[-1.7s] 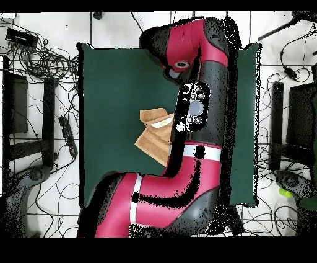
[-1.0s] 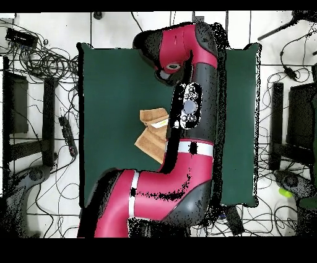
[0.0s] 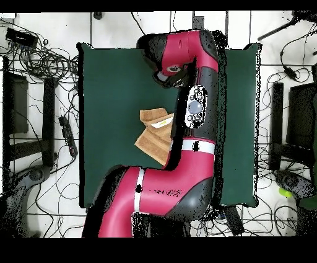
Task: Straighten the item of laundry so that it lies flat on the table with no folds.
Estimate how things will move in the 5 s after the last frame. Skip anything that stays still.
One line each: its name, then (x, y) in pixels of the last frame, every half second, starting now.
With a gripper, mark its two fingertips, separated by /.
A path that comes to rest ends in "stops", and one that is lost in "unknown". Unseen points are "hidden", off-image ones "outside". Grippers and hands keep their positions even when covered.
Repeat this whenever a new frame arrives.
gripper: (182, 87)/(189, 92) (173, 87)/(180, 93) (172, 90)/(179, 96) (182, 96)/(189, 101) (190, 108)/(195, 112) (186, 112)/(192, 116) (175, 110)/(181, 115) (173, 110)/(179, 115) (174, 110)/(179, 115) stops

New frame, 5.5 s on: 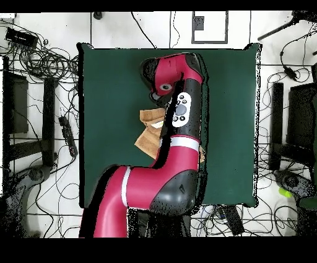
tan towel: (171, 138) (172, 138) (173, 138) (174, 138) (175, 137) (180, 133) (187, 129) (191, 127) stops
gripper: (181, 113)/(187, 117) (194, 117)/(200, 122) (199, 119)/(199, 119) (200, 117)/(200, 117) (204, 116)/(204, 116) (218, 118)/(218, 118) (234, 120)/(234, 120) (237, 119)/(237, 119) (238, 114)/(242, 117) (242, 107)/(246, 110) (245, 104)/(245, 104)

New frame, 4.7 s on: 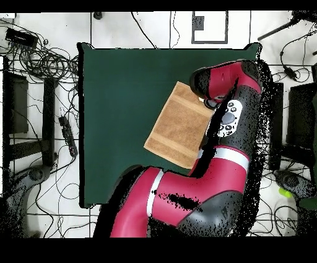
gripper: (244, 107)/(244, 108) (245, 104)/(245, 104) (257, 92)/(257, 92) (275, 64)/(275, 64) (264, 52)/(264, 52) (249, 60)/(249, 60) (243, 74)/(243, 74) (246, 83)/(246, 83) (233, 81)/(233, 81) (213, 81)/(213, 81) (204, 80)/(204, 80)

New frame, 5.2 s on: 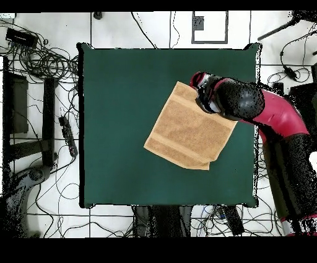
gripper: (201, 79)/(201, 79) (194, 79)/(194, 79) (192, 81)/(192, 81) (188, 84)/(188, 84) (186, 85)/(186, 85) (190, 83)/(190, 83) (189, 84)/(189, 84) (194, 81)/(194, 81) (199, 76)/(199, 76) (197, 77)/(197, 77) (189, 83)/(189, 83)

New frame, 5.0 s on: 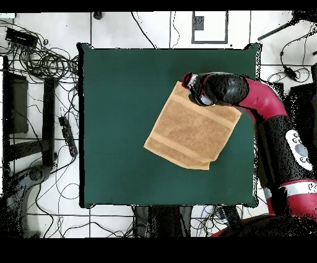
tan towel: (192, 127) (192, 127) (192, 127) (193, 127) (194, 124) (195, 121) stops
gripper: (189, 83)/(189, 83) (176, 89)/(176, 89) (175, 93)/(175, 93) (181, 95)/(181, 95) (187, 89)/(187, 89) (201, 68)/(201, 68) (219, 64)/(219, 64) (232, 67)/(232, 67) (236, 72)/(236, 72) (224, 83)/(224, 83) (217, 83)/(217, 83)

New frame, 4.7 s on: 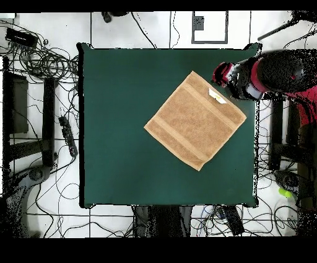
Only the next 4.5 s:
gripper: (220, 82)/(220, 82) (216, 88)/(216, 88) (218, 98)/(218, 98) (211, 107)/(211, 107) (202, 112)/(202, 112) (196, 127)/(196, 127) (200, 141)/(200, 141) (207, 147)/(207, 147) stops

